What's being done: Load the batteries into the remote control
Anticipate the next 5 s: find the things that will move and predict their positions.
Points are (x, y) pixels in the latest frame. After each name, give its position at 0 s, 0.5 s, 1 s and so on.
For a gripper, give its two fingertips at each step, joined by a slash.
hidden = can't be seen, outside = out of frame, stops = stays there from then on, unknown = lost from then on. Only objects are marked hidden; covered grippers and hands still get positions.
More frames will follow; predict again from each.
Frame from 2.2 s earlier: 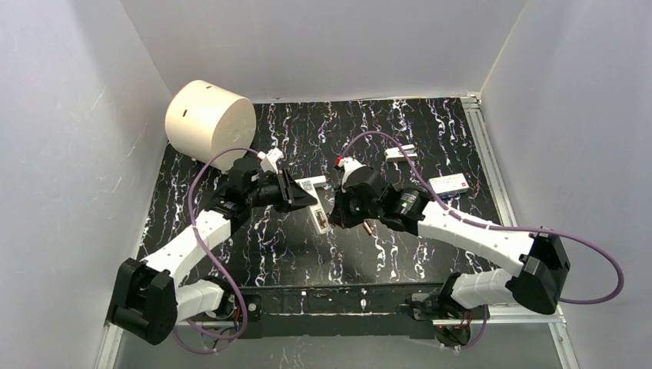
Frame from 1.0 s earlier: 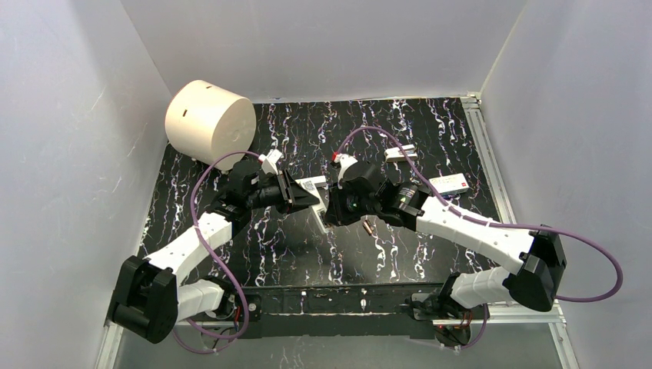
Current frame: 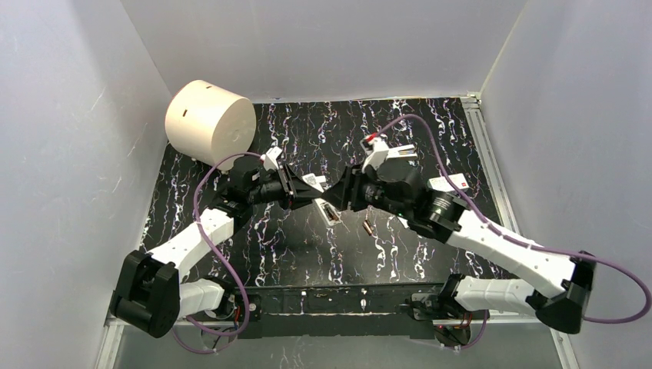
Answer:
white remote control: (322, 200) (322, 173) (321, 168) (320, 168) (319, 169) (316, 169) (315, 173) (314, 175) (309, 183) (296, 195) (295, 200)
left gripper: (322, 194)/(314, 200) (322, 166)/(314, 177) (321, 162)/(313, 173) (320, 162)/(313, 174) (320, 163)/(313, 174) (318, 163)/(310, 174) (318, 167)/(309, 177) (317, 170)/(308, 178) (310, 179)/(302, 186) (298, 191)/(289, 197) (297, 195)/(289, 201)
right gripper: (323, 195)/(328, 201) (336, 181)/(340, 185) (336, 177)/(340, 181) (329, 177)/(333, 183) (327, 177)/(332, 183) (324, 179)/(330, 186) (325, 187)/(330, 193) (326, 192)/(333, 200) (345, 194)/(364, 210) (386, 211)/(403, 210) (395, 226)/(415, 223)

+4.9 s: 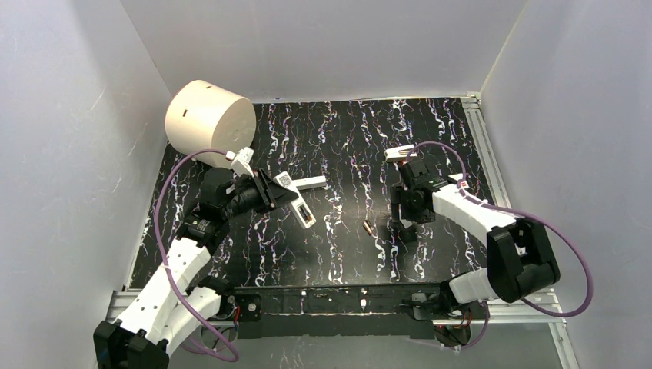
white remote control: (295, 200) (295, 200) (295, 200) (296, 200) (296, 200) (296, 201) (296, 202) (296, 202) (297, 202) (309, 210) (320, 211)
white battery cover: (402, 218) (402, 218) (402, 220) (402, 222) (401, 222) (401, 222) (401, 222) hidden hidden (383, 212) (356, 219)
left gripper: (297, 195)/(289, 201) (297, 195)/(289, 201) (299, 195)/(289, 201) (299, 195)/(290, 202) (300, 196)/(290, 202) (300, 197)/(290, 203) (300, 198)/(290, 204) (300, 198)/(290, 204) (300, 198)/(291, 204) (311, 205)/(303, 212) (322, 207)/(313, 212)
right gripper: (395, 226)/(416, 223) (394, 221)/(414, 220) (394, 226)/(410, 225) (394, 229)/(408, 228) (395, 231)/(407, 230) (396, 231)/(406, 230) (396, 231)/(406, 230) (396, 231)/(406, 230) (394, 230)/(403, 229) (383, 222)/(388, 225) (359, 230)/(364, 233)

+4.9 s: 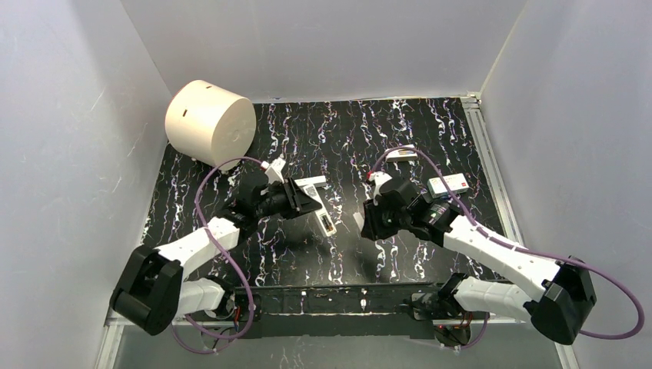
white remote control: (319, 210) (322, 216) (305, 218) (296, 223) (293, 228) (292, 230) (291, 236) stops
white battery cover: (360, 221) (340, 209) hidden hidden hidden hidden hidden hidden hidden hidden (340, 223)
left gripper: (321, 206)/(313, 211) (324, 211)/(316, 217) (308, 215)/(298, 222) (299, 219)/(289, 228) (295, 224)/(286, 233) (293, 225)/(285, 234) (288, 230)/(280, 240) (288, 230)/(278, 240) (310, 220)/(294, 227) (323, 218)/(305, 226) (334, 219)/(319, 226)
right gripper: (362, 233)/(367, 236) (347, 214)/(351, 219) (337, 222)/(342, 225) (326, 220)/(331, 222) (315, 214)/(320, 215) (330, 221)/(335, 222) (333, 224)/(338, 225) (333, 221)/(338, 222) (339, 220)/(344, 221) (348, 233)/(353, 235) (341, 232)/(345, 236)

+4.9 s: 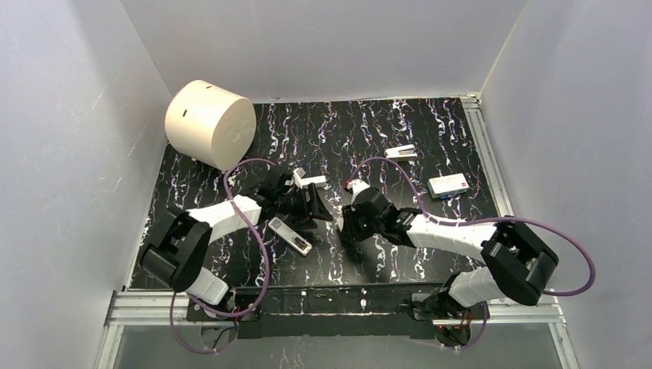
white battery cover: (341, 222) (335, 225) (335, 225) (337, 202) (336, 183) (333, 179) (323, 202) (301, 260) (310, 252) (312, 249) (306, 240)
left gripper: (333, 219)/(317, 226) (339, 218)/(330, 226) (337, 222)/(332, 225) (336, 197)/(332, 201) (334, 180)/(330, 184) (330, 176)/(325, 180) (304, 197)/(288, 206) (282, 208)/(262, 219) (278, 211)/(259, 220) (278, 214)/(259, 223) (277, 218)/(257, 226)
right gripper: (341, 231)/(345, 235) (336, 233)/(340, 237) (335, 233)/(339, 237) (342, 206)/(356, 220) (340, 188)/(350, 199) (336, 185)/(339, 188) (326, 203)/(329, 207) (304, 257)/(307, 261) (311, 249)/(314, 254) (312, 247)/(315, 252) (308, 238)/(311, 242)

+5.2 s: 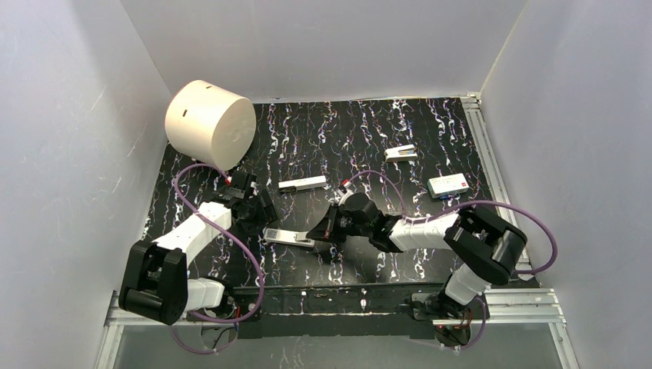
right gripper: (307, 234)/(310, 239) (306, 234)/(309, 239) (305, 235)/(309, 240) (308, 237)/(314, 243) (309, 237)/(317, 248) (309, 238)/(318, 250) (307, 238)/(316, 249) (310, 239)/(317, 249) (308, 239)/(316, 247) stops

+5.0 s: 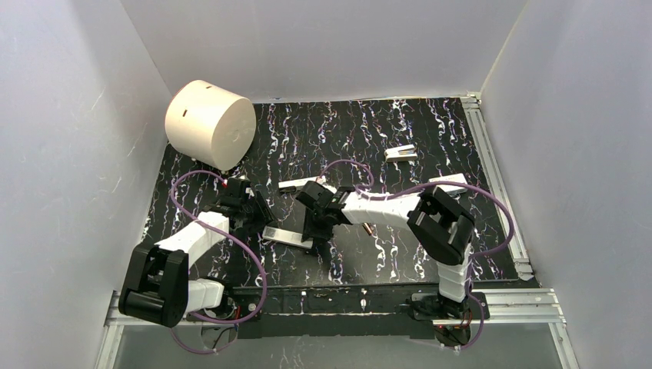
white remote control: (287, 237) (287, 237) (284, 237) (283, 238) (283, 239) (283, 239) (283, 239) (283, 239) (283, 239) (285, 237) (299, 229)
left gripper: (272, 221)/(259, 227) (273, 221)/(259, 227) (272, 220)/(256, 229) (273, 223)/(254, 234) (271, 225)/(253, 236) (268, 227)/(255, 235) (267, 226)/(255, 234) (270, 212)/(249, 222) (247, 201)/(228, 212) (232, 207)/(213, 219) (241, 209)/(221, 219)
right gripper: (303, 240)/(314, 244) (295, 241)/(311, 244) (294, 242)/(309, 246) (299, 240)/(310, 246) (302, 240)/(311, 245) (304, 240)/(311, 245) (303, 240)/(311, 245) (299, 241)/(309, 247) (278, 234)/(296, 252) (270, 234)/(286, 250) (287, 227)/(299, 242)

